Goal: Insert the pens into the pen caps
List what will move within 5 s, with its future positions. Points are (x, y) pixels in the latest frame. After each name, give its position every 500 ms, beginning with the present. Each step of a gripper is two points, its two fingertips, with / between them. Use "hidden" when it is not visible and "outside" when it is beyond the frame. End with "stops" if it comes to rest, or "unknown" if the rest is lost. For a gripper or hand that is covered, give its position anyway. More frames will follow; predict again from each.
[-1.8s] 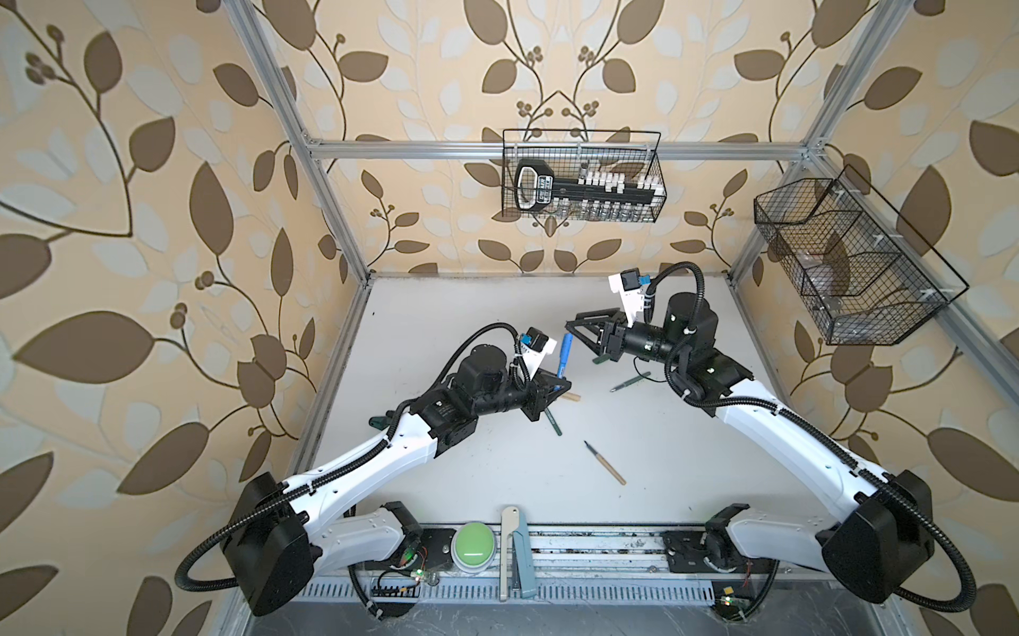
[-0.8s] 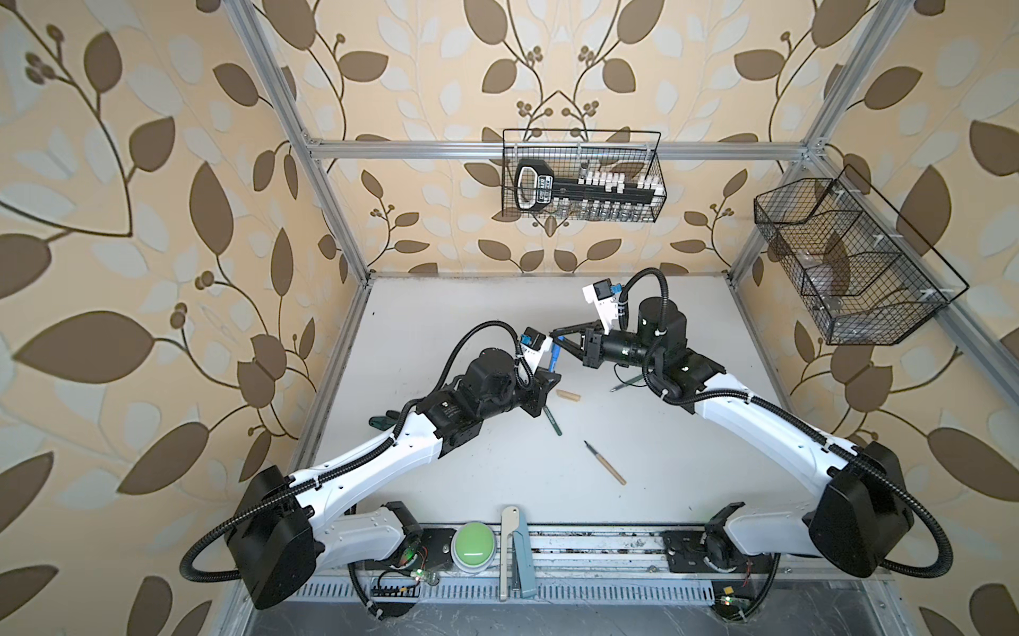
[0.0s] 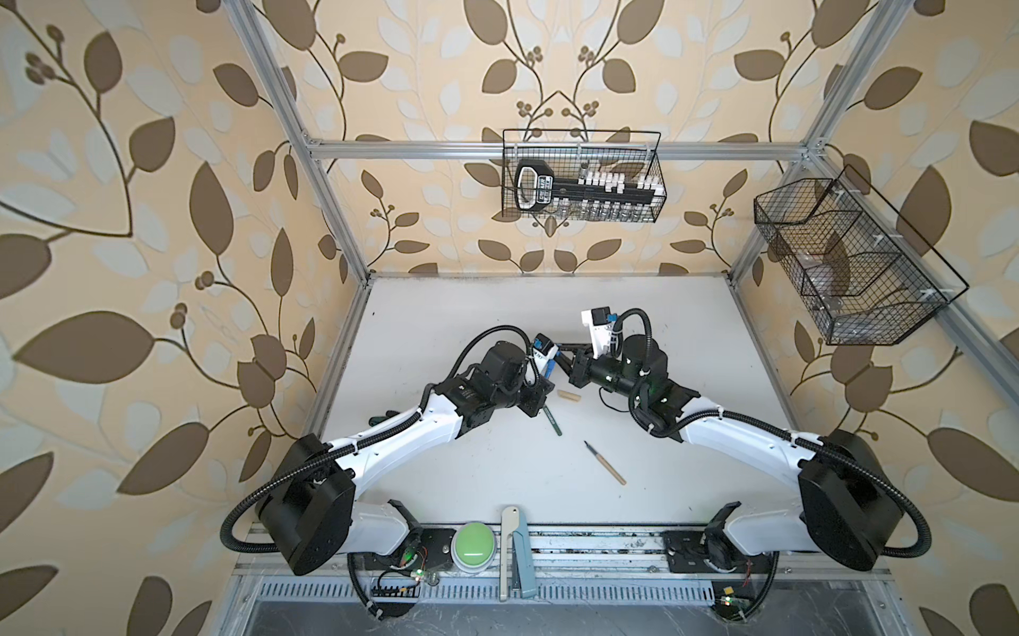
blue capped pen: (551, 367) (581, 369) (654, 363) (673, 366) stops
left gripper: (549, 380)/(554, 386) (551, 337)/(565, 350) (522, 367)/(521, 386) (511, 381)/(508, 408) (508, 384)/(504, 413) (507, 381)/(502, 412) (493, 371)/(492, 405) (480, 367)/(483, 402) stops
right gripper: (554, 355)/(560, 347) (575, 340)/(581, 335) (646, 340)/(654, 339) (665, 345)/(675, 344) (668, 350)/(680, 348) (664, 343)/(684, 344) (620, 332)/(635, 325) (562, 383)/(580, 378) (537, 404)/(556, 399) stops

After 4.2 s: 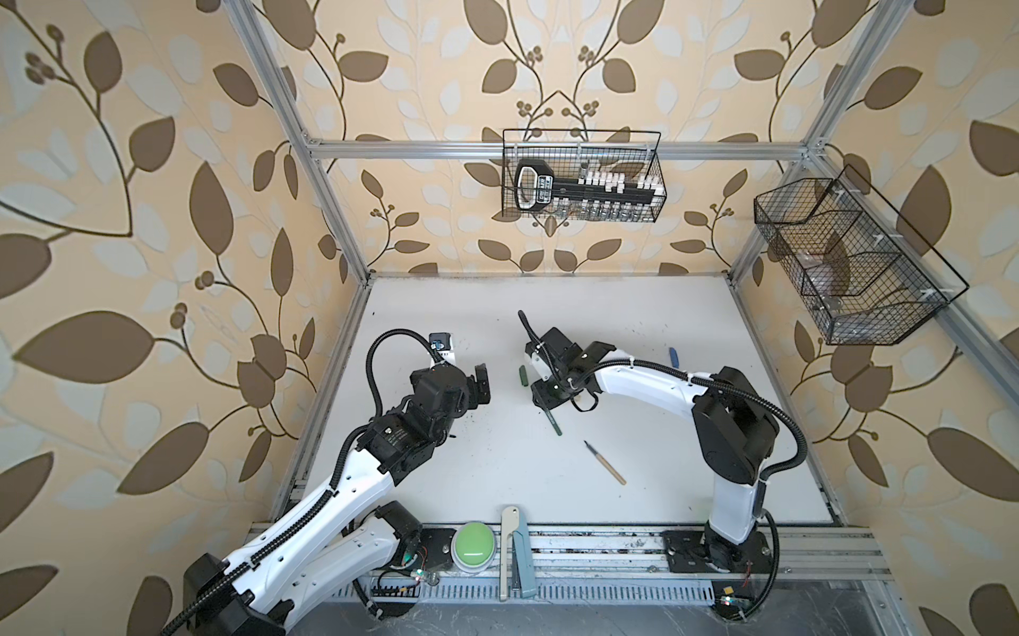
green pen: (548, 413) (548, 413) (548, 413) (548, 413) (548, 413) (548, 409) (546, 399) (540, 401) (535, 392) (532, 385) (528, 386)
left gripper: (484, 364)/(489, 397) (484, 366)/(488, 400) (484, 367)/(487, 402) (483, 370)/(486, 405) (481, 374)/(484, 409) (489, 382)/(490, 415) (522, 407)/(514, 435) (541, 405)/(535, 426) (542, 399)/(539, 414) (543, 395)/(543, 404) (537, 397)/(537, 404)
right gripper: (537, 404)/(556, 399) (536, 405)/(553, 400) (535, 407)/(551, 401) (536, 407)/(550, 402) (540, 407)/(548, 404) (538, 402)/(546, 399) (538, 383)/(543, 380) (533, 380)/(538, 375) (531, 376)/(535, 372) stops

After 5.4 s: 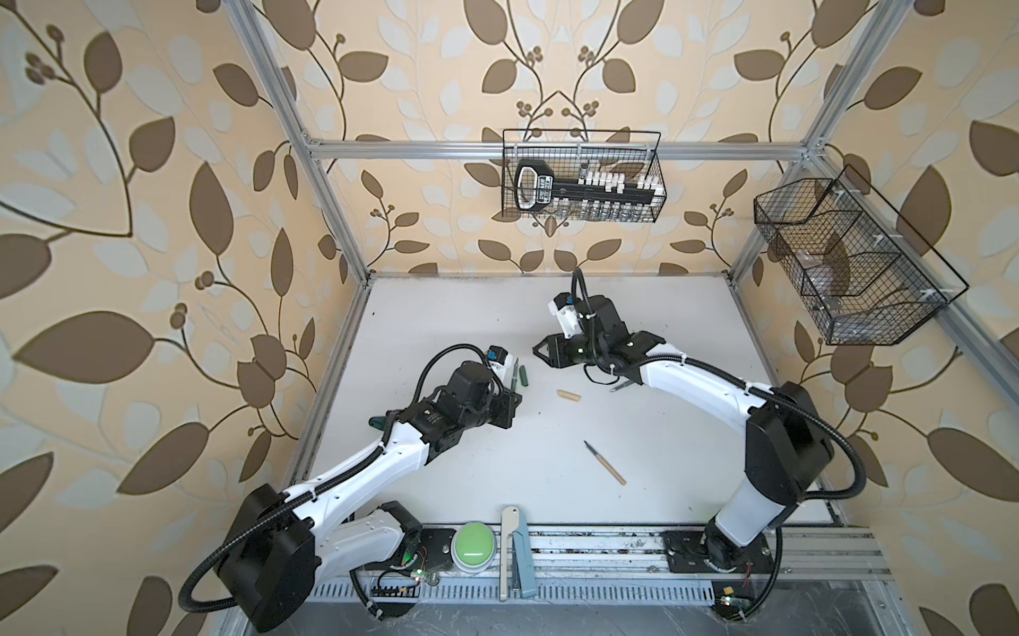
green pen: (514, 383) (492, 385) (489, 388) (492, 390) (494, 390) (502, 387) (515, 383) (528, 379) (540, 378) (551, 380) (557, 380)
green pen cap: (524, 375) (524, 375) (524, 375) (524, 375) (524, 375) (533, 371) (549, 365) (565, 359) (570, 351) (568, 343) (566, 339)
left gripper: (519, 396)/(519, 402) (498, 398)/(498, 404) (495, 401)/(495, 407) (499, 402)/(499, 409) (500, 402)/(500, 409) (508, 399)/(508, 405) (520, 393)/(521, 399) (533, 387)/(534, 393) (545, 387)/(547, 393) (557, 389)/(558, 396) (564, 391)/(565, 397)
right gripper: (533, 353)/(548, 342) (526, 371)/(539, 365) (520, 381)/(533, 376) (517, 382)/(530, 378) (518, 381)/(528, 377) (529, 375)/(536, 372) (545, 367)/(552, 363) (562, 359)/(567, 355) (567, 351)/(572, 346) (565, 342)/(570, 338) (562, 338)/(567, 333)

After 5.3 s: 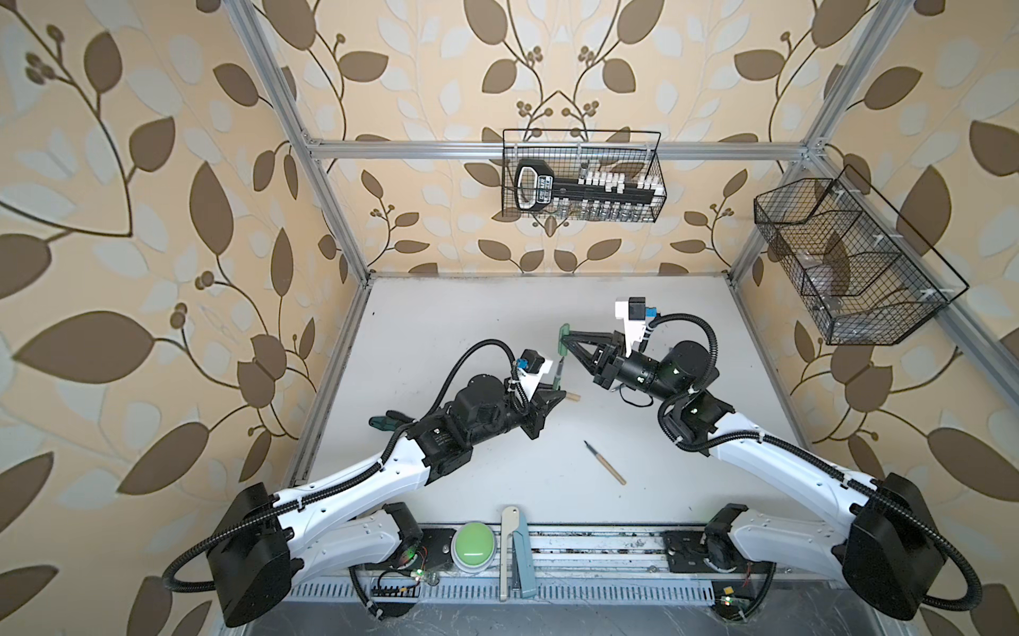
right gripper: (560, 339)/(565, 334) (557, 343)/(562, 339) (557, 347)/(562, 342) (557, 349)/(562, 344) (567, 366)/(574, 353) (573, 363)/(583, 345) (568, 352)/(578, 338) (559, 351)/(567, 340) (550, 350)/(556, 342) (557, 344)/(563, 337) (561, 347)/(567, 340)

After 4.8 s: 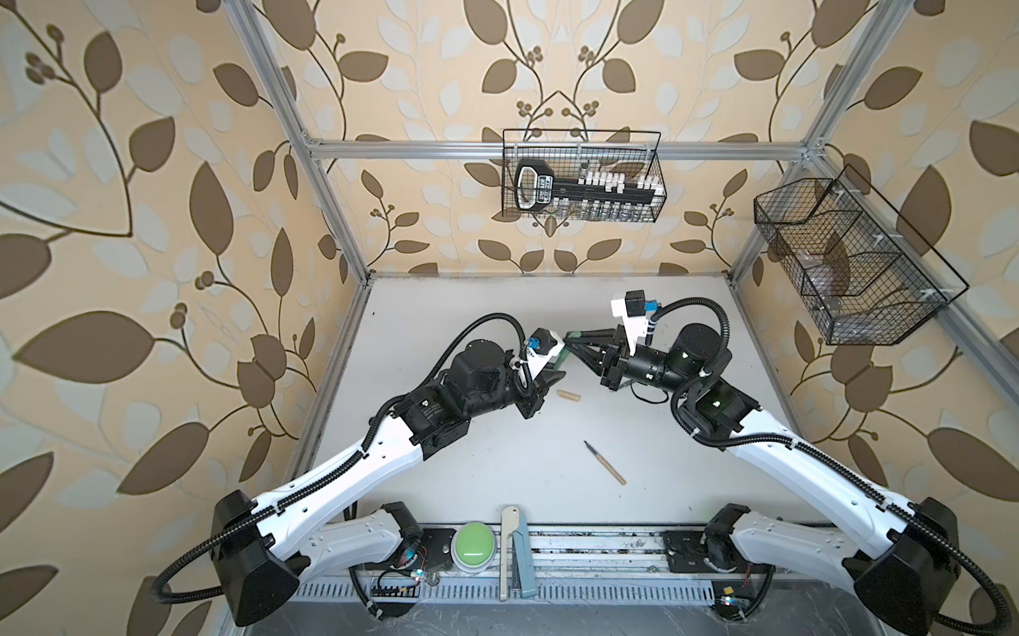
green pen: (559, 363) (552, 369) (548, 355) (546, 340) (551, 353) (556, 359) (558, 359) (601, 351) (647, 353) (682, 363) (699, 368)
green pen cap: (567, 347) (561, 355) (556, 339) (550, 322) (554, 337) (559, 342) (563, 342) (604, 333) (648, 334) (680, 346) (695, 352)
left gripper: (562, 370)/(565, 377) (554, 377)/(558, 384) (551, 366)/(554, 372) (551, 354)/(555, 360) (557, 368)/(560, 375) (562, 372)/(564, 378) (564, 363)/(568, 373) (553, 350)/(548, 380) (541, 357)/(528, 395) (538, 367)/(526, 403) (537, 371)/(526, 406)
right gripper: (564, 340)/(570, 334) (559, 351)/(564, 345) (569, 362)/(577, 350) (582, 369)/(590, 350) (563, 353)/(570, 336) (549, 340)/(556, 328) (549, 342)/(554, 335) (594, 330)/(601, 323) (639, 329)/(647, 324) (672, 345)/(681, 343) (688, 352)/(697, 350)

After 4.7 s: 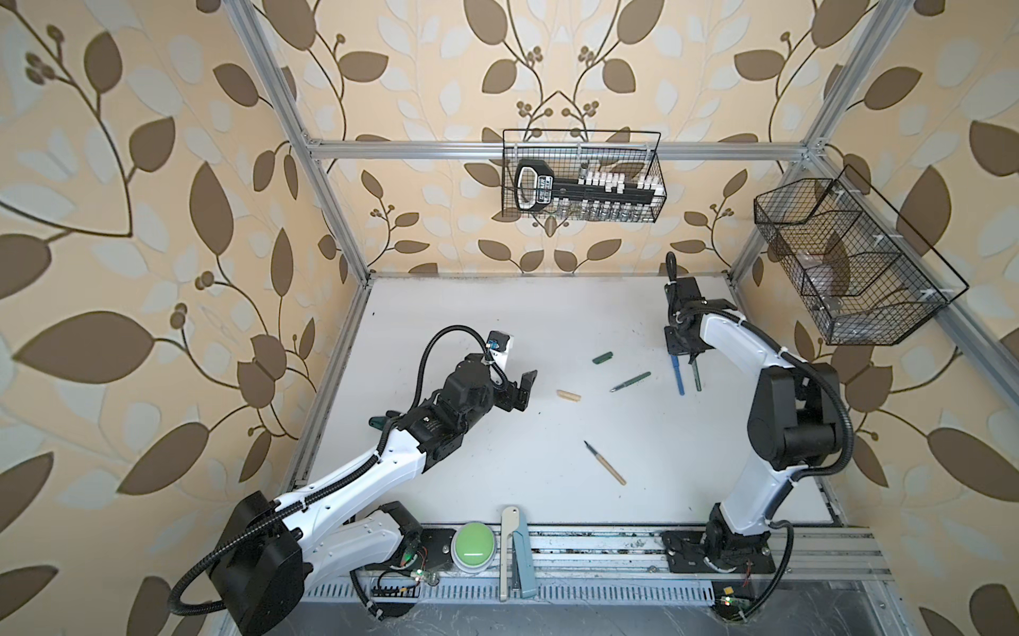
left gripper: (537, 370)/(525, 405) (537, 371)/(526, 406) (538, 372)/(527, 407) (533, 370)/(524, 404) (508, 355)/(509, 391) (489, 361)/(493, 398) (489, 368)/(493, 402) (491, 372)/(494, 404) (490, 375)/(494, 406) stops
right gripper: (685, 351)/(694, 350) (689, 352)/(699, 351) (694, 353)/(704, 351) (669, 338)/(693, 337) (612, 367)/(633, 363) (581, 401)/(603, 392) (574, 420)/(596, 412) (576, 437)/(596, 431) (579, 451)/(597, 444) (585, 456)/(598, 449) (588, 454)/(596, 449)

